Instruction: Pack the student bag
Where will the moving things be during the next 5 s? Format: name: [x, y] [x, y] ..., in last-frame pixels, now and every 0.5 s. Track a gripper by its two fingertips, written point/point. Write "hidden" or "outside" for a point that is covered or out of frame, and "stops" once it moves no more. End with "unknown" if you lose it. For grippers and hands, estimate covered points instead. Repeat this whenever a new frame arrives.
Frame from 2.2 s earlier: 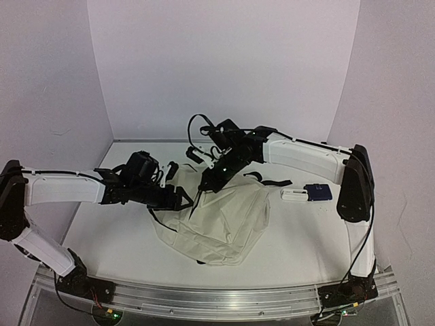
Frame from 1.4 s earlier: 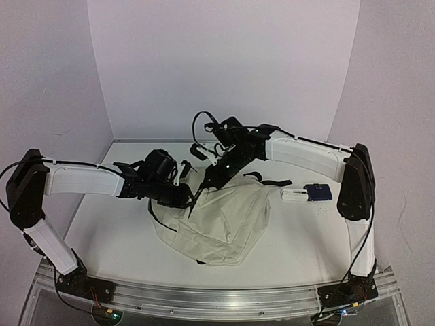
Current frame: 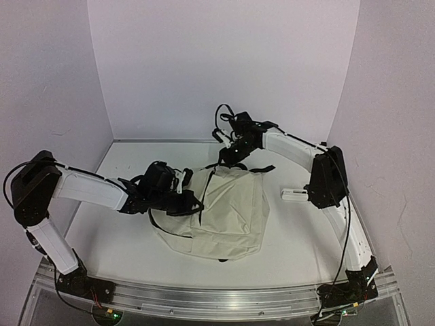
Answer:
beige backpack: [211, 213] [214, 215] [216, 216] [217, 215] [217, 215] [217, 215] [217, 214] [211, 210] [203, 205] stops
robot's left gripper: [203, 208]/[203, 208] [206, 212]/[211, 210] [202, 212]/[202, 212] [205, 211]/[206, 211] [204, 211]/[205, 211] [204, 210]/[204, 210] [204, 209]/[204, 209] [201, 208]/[201, 208] [191, 207]/[191, 206] [185, 203]/[185, 203] [182, 214]/[194, 206]
robot's right gripper: [215, 167]/[219, 165] [229, 155]/[240, 150] [219, 198]/[228, 191] [202, 196]/[215, 189] [209, 197]/[209, 197] [212, 193]/[221, 184] [211, 208]/[214, 203] [225, 197]/[225, 197] [222, 196]/[222, 196] [220, 197]/[220, 197] [227, 210]/[235, 196]

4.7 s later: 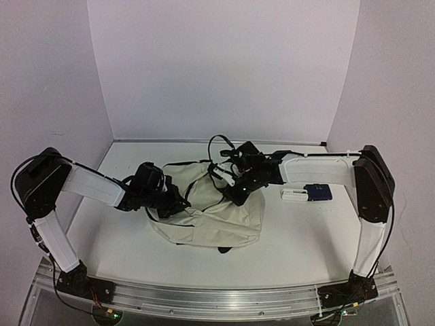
white rectangular case: [294, 195] [294, 195] [294, 195] [294, 195] [294, 195] [289, 192] [264, 163] [242, 144] [227, 152] [212, 158] [192, 167]
robot's left gripper: [188, 206]/[189, 206] [171, 212]/[192, 202] [174, 184]/[198, 173] [176, 184]/[200, 171] [175, 175]/[199, 161] [169, 171]/[192, 156] [172, 155]/[191, 139] [189, 140]/[205, 123] [207, 149]/[221, 136] [218, 148]/[223, 144] [184, 160]/[189, 154]
robot's right gripper: [223, 201]/[223, 201] [238, 180]/[250, 165] [281, 167]/[296, 159] [293, 187]/[297, 173] [290, 198]/[290, 186] [288, 203]/[288, 198] [272, 150]/[275, 148] [230, 149]/[235, 150] [217, 158]/[222, 159] [210, 159]/[219, 160] [211, 159]/[225, 159]

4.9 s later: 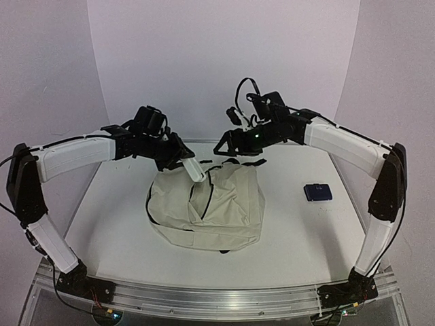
white rectangular case: [192, 167] [188, 169] [183, 172] [192, 179] [206, 187] hidden hidden hidden hidden hidden hidden
robot's left gripper: [189, 161]/[194, 155] [173, 163]/[178, 158] [169, 167]/[174, 162] [191, 175]/[196, 171] [211, 184]/[215, 181] [219, 192]/[227, 185] [206, 185]/[212, 181] [227, 189]/[229, 187] [206, 183]/[211, 180] [223, 193]/[227, 191] [201, 197]/[214, 189]
robot's right gripper: [211, 156]/[224, 157] [200, 187]/[215, 184] [209, 197]/[214, 196] [207, 190]/[207, 190] [207, 187]/[207, 187] [211, 183]/[211, 183] [209, 184]/[209, 184] [210, 182]/[210, 182] [209, 183]/[209, 183] [211, 184]/[211, 184] [204, 183]/[213, 182]

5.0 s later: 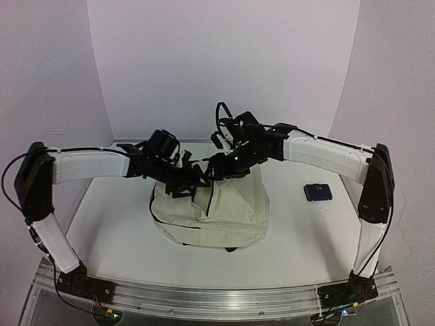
navy blue wallet: [318, 192] [318, 192] [318, 192] [318, 192] [312, 193] [311, 193] [309, 193] [308, 193] [302, 193] [294, 192] [283, 193]
robot's left gripper: [196, 193]/[210, 185] [138, 138]/[149, 117] [156, 190]/[160, 167] [154, 173]/[160, 149] [150, 180]/[158, 157] [151, 161]/[161, 139] stops
robot's right gripper: [202, 183]/[214, 182] [223, 148]/[240, 150] [294, 155]/[310, 160] [313, 185]/[328, 190] [317, 190]/[317, 190] [323, 163]/[324, 164] [313, 179]/[320, 184] [310, 188]/[316, 193] [306, 188]/[309, 191] [301, 184]/[303, 187] [292, 186]/[292, 186]

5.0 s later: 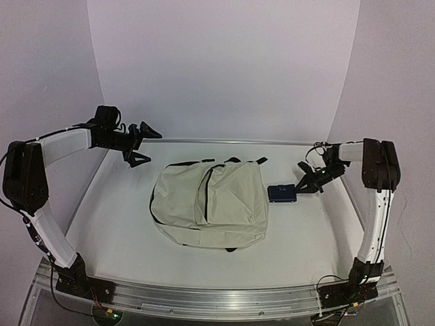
navy blue wallet: [282, 194] [296, 165] [266, 147] [219, 122] [210, 127] [207, 126] [179, 133] [167, 149] [163, 156] [172, 170] [189, 183]
robot's left gripper: [151, 158]/[161, 136] [150, 147]/[162, 126] [172, 143]/[181, 123] [193, 139]/[197, 122] [196, 136]/[199, 123] [190, 133]/[190, 133] [166, 135]/[166, 135] [155, 151]/[155, 151] [148, 154]/[148, 154] [161, 172]/[161, 172] [182, 182]/[182, 182]
robot's right gripper: [292, 186]/[292, 186] [305, 157]/[305, 157] [268, 140]/[268, 140] [235, 119]/[235, 119] [222, 123]/[222, 123] [222, 124]/[222, 124] [214, 137]/[221, 143] [195, 181]/[210, 178] [204, 188]/[215, 183] [208, 179]/[208, 179] [206, 178]/[206, 178]

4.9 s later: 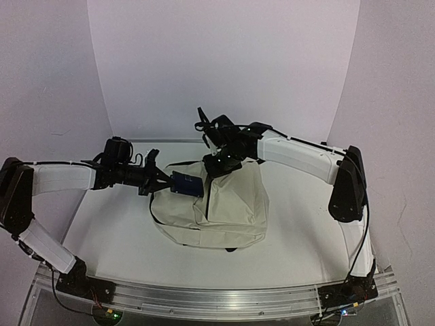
navy blue wallet: [187, 184] [199, 180] hidden hidden hidden hidden hidden hidden hidden hidden hidden
robot's left gripper: [175, 182]/[175, 182] [192, 178]/[192, 178] [200, 185]/[200, 185] [220, 181]/[221, 180] [206, 184]/[214, 178] [187, 178]/[199, 172] [184, 196]/[201, 190] [190, 198]/[204, 195] [199, 164]/[212, 160] [209, 164]/[220, 163] [217, 157]/[225, 157]
robot's right gripper: [206, 178]/[206, 178] [205, 178]/[205, 178] [205, 179]/[205, 179] [204, 178]/[204, 178] [205, 177]/[211, 176] [216, 162]/[222, 162] [210, 199]/[214, 197] [214, 203]/[220, 201] [231, 157]/[238, 156] [230, 173]/[237, 172] [229, 173]/[237, 173]

